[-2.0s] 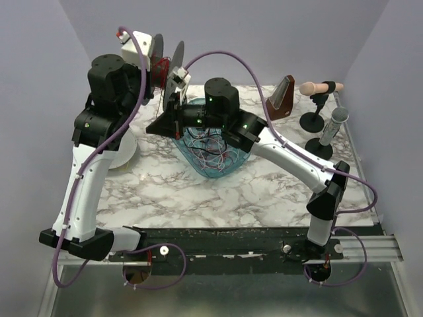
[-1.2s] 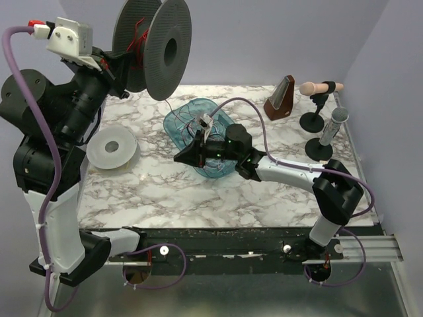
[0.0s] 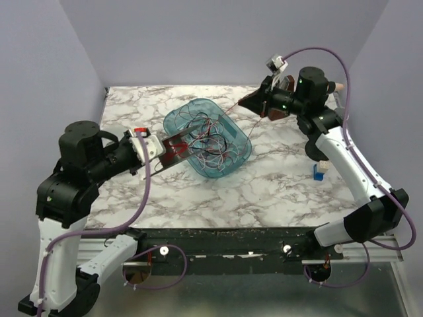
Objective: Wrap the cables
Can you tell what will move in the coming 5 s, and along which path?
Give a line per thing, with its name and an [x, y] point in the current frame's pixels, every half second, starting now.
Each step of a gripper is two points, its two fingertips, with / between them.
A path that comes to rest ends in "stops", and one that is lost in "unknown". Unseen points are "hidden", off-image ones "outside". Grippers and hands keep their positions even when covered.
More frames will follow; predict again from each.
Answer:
dark gray spool: [176, 148] [169, 134] [176, 100] [161, 64] [163, 57] [185, 93] [188, 157] [196, 166] [191, 163] [182, 160] [175, 148]
thin red cable: [184, 144] [173, 134] [170, 111] [152, 67] [151, 61] [173, 85] [185, 148] [192, 151] [182, 151] [174, 151] [169, 146]
robot's left gripper: [161, 145]/[161, 145] [156, 125]/[156, 125] [160, 98]/[160, 98] [143, 63]/[143, 63] [140, 55]/[140, 55] [166, 93]/[166, 93] [175, 148]/[175, 148] [186, 156]/[186, 156] [180, 154]/[180, 154] [169, 149]/[169, 149] [163, 139]/[163, 139]
robot's right gripper: [238, 102]/[238, 102] [196, 120]/[196, 120] [142, 154]/[142, 154] [154, 185]/[154, 183] [173, 181]/[173, 181] [229, 139]/[229, 139] [238, 120]/[238, 120] [192, 138]/[192, 138] [176, 139]/[176, 139] [163, 143]/[163, 143] [159, 147]/[159, 147]

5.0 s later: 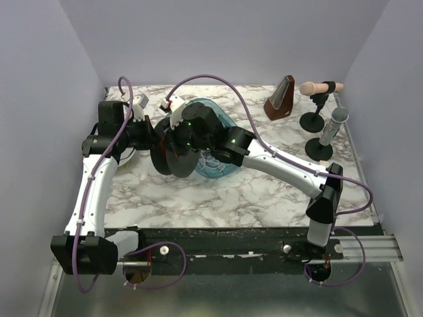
dark gray spool: [174, 148] [176, 142] [178, 135] [180, 138] [179, 168] [177, 183] [176, 185] [174, 192] [170, 200] [164, 199] [161, 194]
thin red cable: [169, 146] [167, 141] [166, 136] [167, 139] [171, 164] [171, 177] [171, 178] hidden hidden hidden hidden
robot's left gripper: [163, 140]/[163, 140] [154, 110]/[154, 110] [156, 109]/[156, 109] [165, 131]/[165, 131] [168, 163]/[168, 163] [166, 172]/[166, 172] [166, 173]/[166, 173] [166, 177]/[166, 178] [163, 175]/[165, 179] [152, 160]/[158, 165] [144, 148]/[152, 152]
robot's right gripper: [160, 147]/[160, 147] [157, 200]/[157, 200] [189, 193]/[192, 189] [218, 168]/[227, 157] [218, 167]/[228, 150] [200, 176]/[203, 160] [192, 179]/[191, 169] [188, 178]/[187, 177] [185, 184]/[185, 184] [181, 180]/[181, 180] [175, 172]/[175, 172]

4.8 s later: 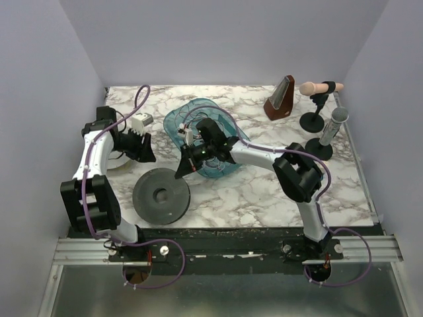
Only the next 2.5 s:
robot's left gripper: [149, 156]/[157, 159] [141, 146]/[150, 150] [137, 141]/[150, 149] [126, 152]/[150, 164] [106, 172]/[132, 174] [103, 173]/[129, 171]
robot's right gripper: [177, 175]/[177, 175] [172, 166]/[176, 164] [176, 156]/[185, 148] [235, 146]/[254, 134] [272, 164]/[294, 160] [278, 162]/[300, 161]

